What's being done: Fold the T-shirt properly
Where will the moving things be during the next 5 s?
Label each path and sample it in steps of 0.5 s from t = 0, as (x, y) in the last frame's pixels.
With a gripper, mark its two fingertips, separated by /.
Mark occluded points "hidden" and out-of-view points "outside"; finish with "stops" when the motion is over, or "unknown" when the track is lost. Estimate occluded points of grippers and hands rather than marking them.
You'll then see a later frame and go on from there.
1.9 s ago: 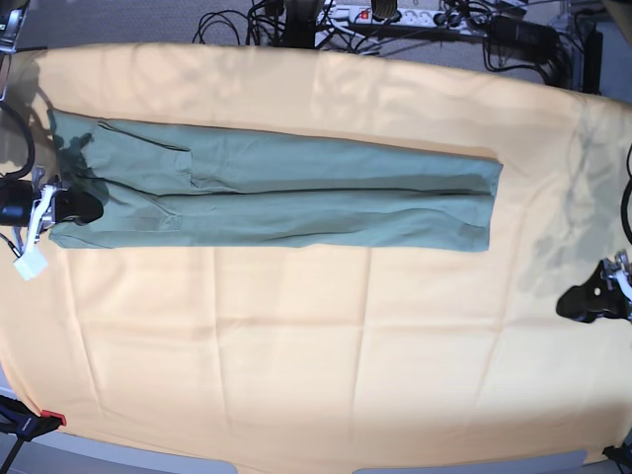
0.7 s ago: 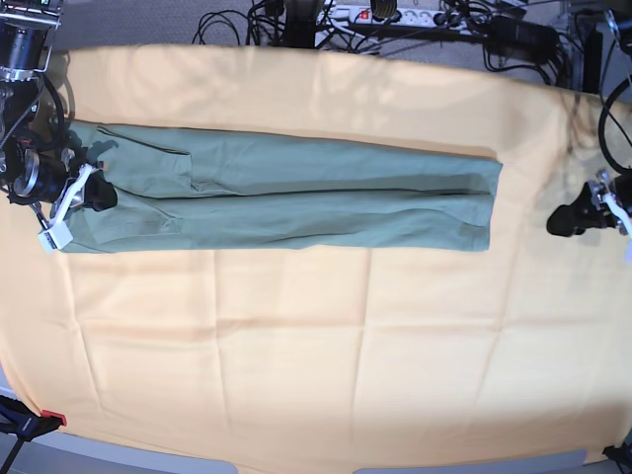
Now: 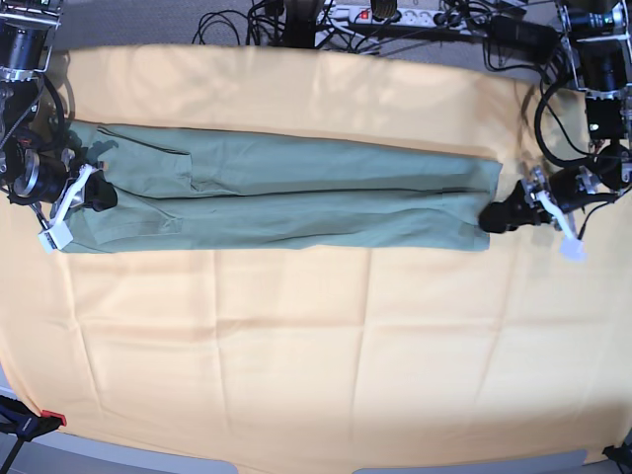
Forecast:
green T-shirt: (274, 193) (274, 193) (275, 193) (282, 193) (269, 193) (251, 194) (233, 196) (216, 194) stops
robot's left gripper: (490, 219)/(477, 221) (457, 200)/(445, 198) (456, 206)/(455, 205) (479, 213)/(478, 213) (448, 221)/(447, 220) (418, 242)/(417, 240) (366, 245)/(365, 244) (305, 225)/(304, 223) (300, 246)/(290, 231) (297, 242)/(288, 226) (277, 221)/(276, 221)

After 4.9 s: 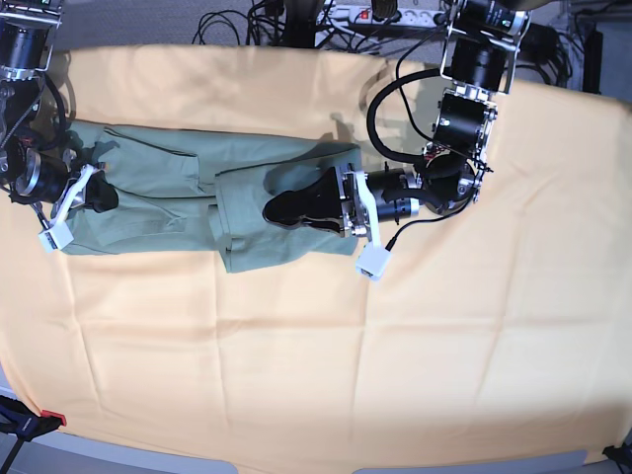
green T-shirt: (211, 194) (211, 194) (211, 194) (211, 194) (211, 194) (211, 194) (205, 192) (183, 193) (182, 196) (227, 194) (243, 196)
robot's left gripper: (271, 217)/(271, 217) (376, 266)/(376, 266) (466, 269)/(466, 269) (472, 269)/(472, 269) (472, 269)/(472, 269) (472, 270)/(472, 269) (472, 270)/(472, 269) (472, 270)/(472, 269) (471, 270)/(470, 269) stops
robot's right gripper: (114, 200)/(113, 201) (96, 227)/(95, 227) (43, 207)/(26, 201) (72, 190)/(58, 183) (87, 171)/(81, 164) (109, 194)/(101, 188) (102, 189)/(101, 189) (67, 210)/(64, 211) (103, 219)/(99, 221) (229, 211)/(226, 214) (327, 181)/(303, 213)

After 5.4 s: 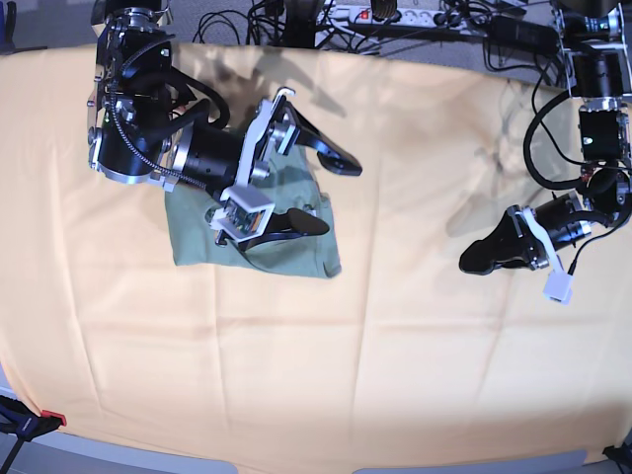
robot's left gripper: (466, 268)/(466, 268) (467, 269)/(466, 269) (467, 269)/(467, 269) (467, 269)/(467, 269) (467, 269)/(467, 269) (467, 269)/(467, 269) (467, 271)/(467, 270) (452, 268)/(452, 268) (362, 173)/(362, 173) (295, 116)/(295, 115) (298, 125)/(297, 124)
robot's right gripper: (358, 171)/(329, 227) (301, 149)/(281, 189) (278, 150)/(251, 184) (270, 172)/(240, 198) (279, 166)/(255, 185) (281, 183)/(279, 184) (333, 156)/(332, 157) (310, 203)/(309, 205) (179, 298)/(177, 299) (173, 313)/(172, 313) (209, 275)/(208, 276)

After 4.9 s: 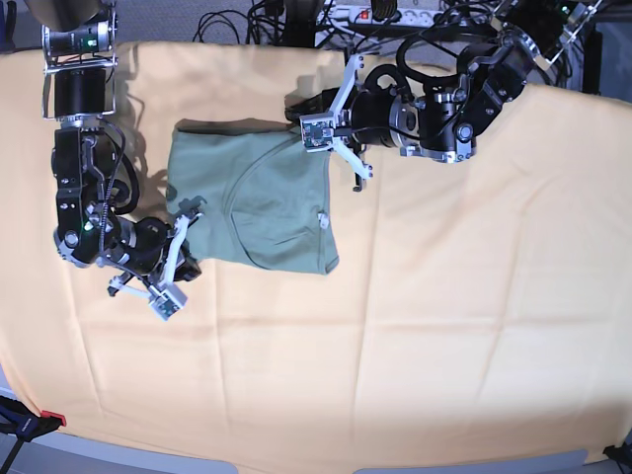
green T-shirt: (252, 196) (251, 204) (249, 210) (243, 210) stops
robot's left gripper: (294, 118)/(294, 117) (309, 161)/(308, 160) (294, 255)/(294, 254) (319, 272)/(319, 271) (390, 251)/(390, 250) (444, 154)/(444, 153) (481, 29)/(481, 28) outside outside (394, 20)/(394, 20) (385, 12)/(384, 12)
robot's right gripper: (205, 279)/(204, 280) (214, 250)/(213, 251) (213, 187)/(212, 188) (147, 224)/(146, 225) (121, 218)/(120, 219) (79, 131)/(78, 132) (97, 22)/(96, 23) outside outside outside outside

